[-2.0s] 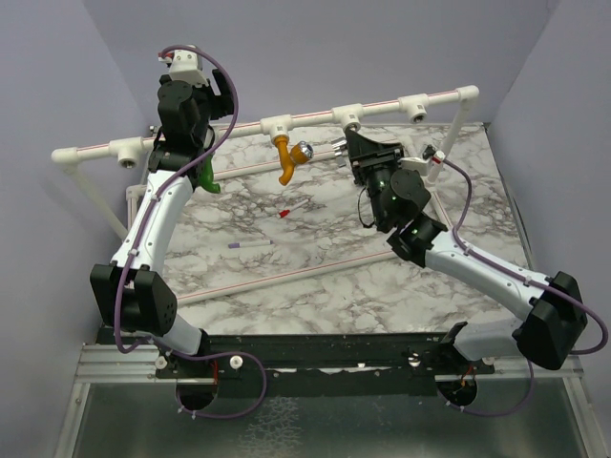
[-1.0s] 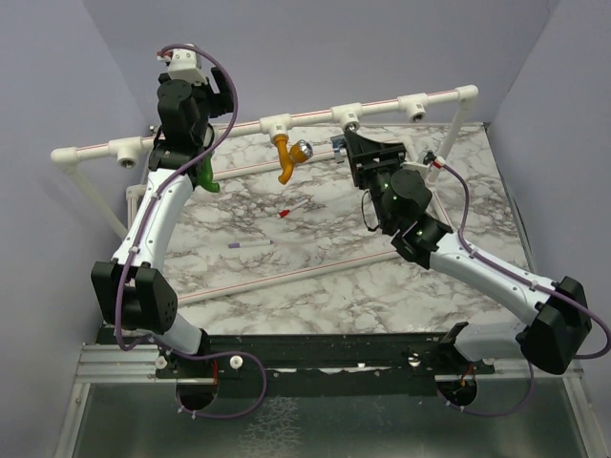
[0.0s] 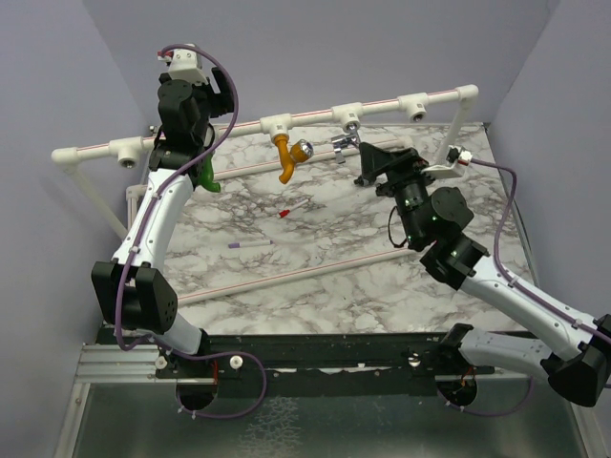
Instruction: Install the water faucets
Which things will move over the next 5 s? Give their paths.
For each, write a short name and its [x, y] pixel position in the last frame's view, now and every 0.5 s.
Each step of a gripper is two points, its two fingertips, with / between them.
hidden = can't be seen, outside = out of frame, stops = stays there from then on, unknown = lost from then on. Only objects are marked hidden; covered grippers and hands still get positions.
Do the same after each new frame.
chrome faucet: [347, 143] [347, 143] [347, 143] [347, 143] [347, 143] [347, 143] [348, 140] [352, 135] [360, 134] [363, 136] [364, 139]
robot's right gripper: [363, 144]/[383, 155] [362, 150]/[403, 135] [365, 165]/[391, 132] [356, 152]/[363, 125] [354, 142]/[354, 125] [350, 137]/[350, 130] [350, 134]/[353, 129] [350, 133]/[356, 129] [351, 133]/[358, 133] [353, 134]/[356, 137] [353, 135]/[353, 140]

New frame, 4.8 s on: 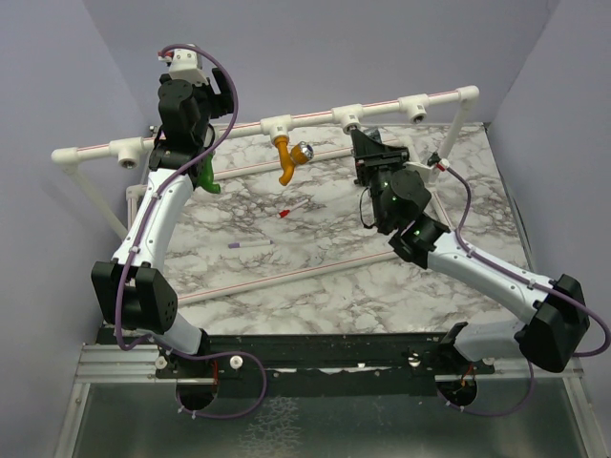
robot's right gripper: [354, 135]/[354, 139] [353, 135]/[353, 140] [355, 136]/[355, 141] [356, 141]/[359, 157] [359, 150]/[370, 164] [363, 141]/[393, 138] [362, 157]/[392, 125] [354, 167]/[362, 134] [355, 143]/[357, 126] [355, 139]/[357, 134] [352, 139]/[356, 134]

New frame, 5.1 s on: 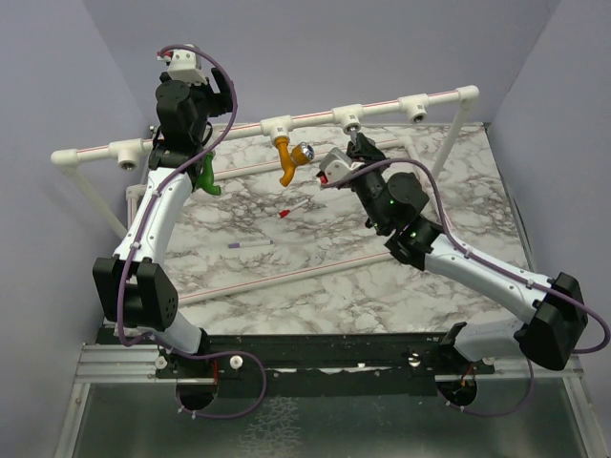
chrome faucet: [362, 147] [355, 149] [350, 148] [349, 150] [349, 149] [348, 147] stops
robot's right gripper: [351, 140]/[355, 135] [347, 139]/[354, 136] [349, 138]/[354, 140] [353, 141]/[353, 145] [353, 141]/[353, 145] [350, 144]/[358, 158] [363, 151]/[386, 157] [365, 162]/[399, 142] [357, 164]/[371, 136] [350, 146]/[354, 130] [349, 139]/[351, 134]

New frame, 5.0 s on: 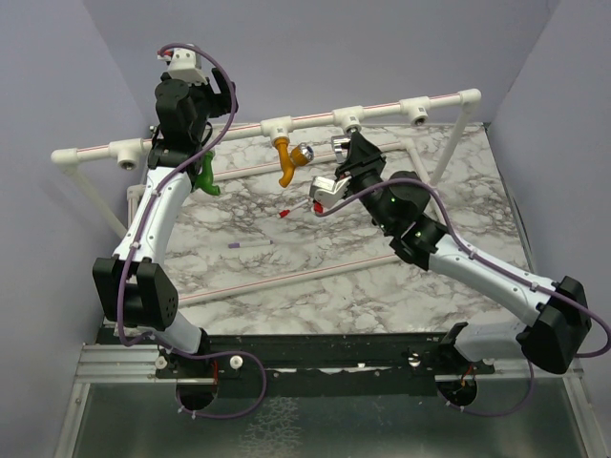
chrome faucet: [347, 144] [350, 140] [357, 137] [361, 138] stops
robot's left gripper: [204, 87]/[234, 85] [204, 87]/[234, 85] [204, 87]/[234, 86] [204, 88]/[234, 86] [204, 88]/[234, 86] [204, 88]/[234, 86] [206, 85]/[236, 83] [220, 88]/[248, 85] [204, 75]/[237, 76] [219, 113]/[254, 118] [210, 122]/[249, 129]
robot's right gripper: [349, 139]/[351, 134] [348, 139]/[354, 134] [349, 137]/[357, 136] [351, 136]/[356, 138] [352, 136]/[353, 141] [353, 138]/[357, 148] [354, 157]/[379, 168] [366, 175]/[400, 170] [365, 187]/[394, 160] [361, 175]/[373, 149] [350, 150]/[356, 132]

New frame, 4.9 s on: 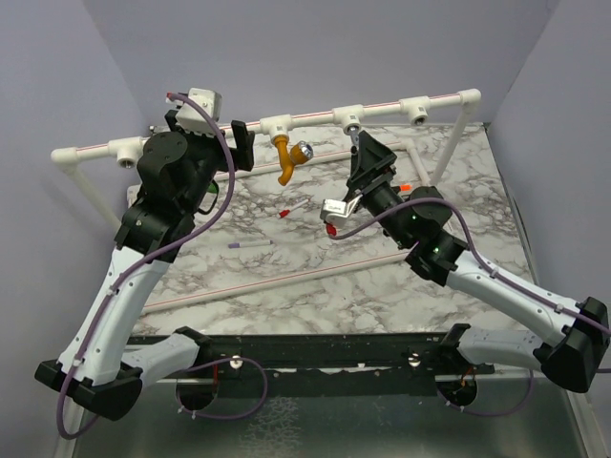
chrome faucet: [365, 140] [364, 142] [363, 144] [359, 147] [352, 148] stops
robot's left gripper: [212, 121]/[251, 128] [210, 124]/[250, 133] [212, 126]/[252, 136] [212, 126]/[252, 136] [212, 129]/[253, 138] [214, 129]/[255, 139] [215, 131]/[255, 141] stops
robot's right gripper: [352, 153]/[358, 133] [351, 146]/[354, 132] [352, 143]/[355, 137] [353, 139]/[359, 135] [362, 137]/[368, 137] [368, 143]/[371, 146] [378, 138]/[388, 150] [367, 143]/[398, 142] [364, 167]/[393, 139] [360, 169]/[371, 140] [356, 156]/[361, 133]

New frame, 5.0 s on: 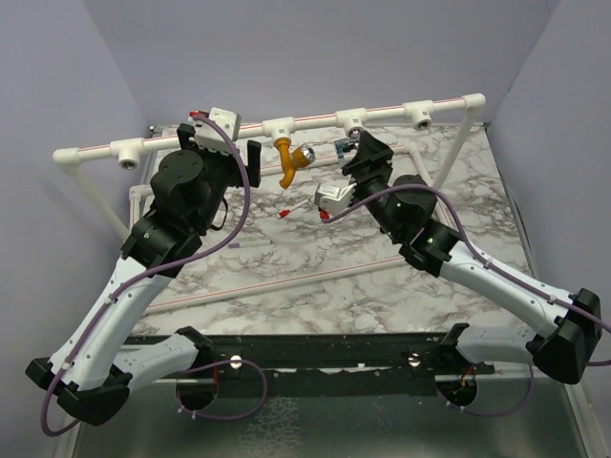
robot's right gripper: [356, 155]/[361, 133] [354, 144]/[356, 135] [352, 141]/[357, 134] [349, 141]/[359, 137] [346, 143]/[356, 141] [346, 143]/[356, 142] [340, 150]/[364, 142] [343, 147]/[372, 130] [338, 136]/[359, 121] [339, 131]/[350, 123] [339, 130]/[353, 123]

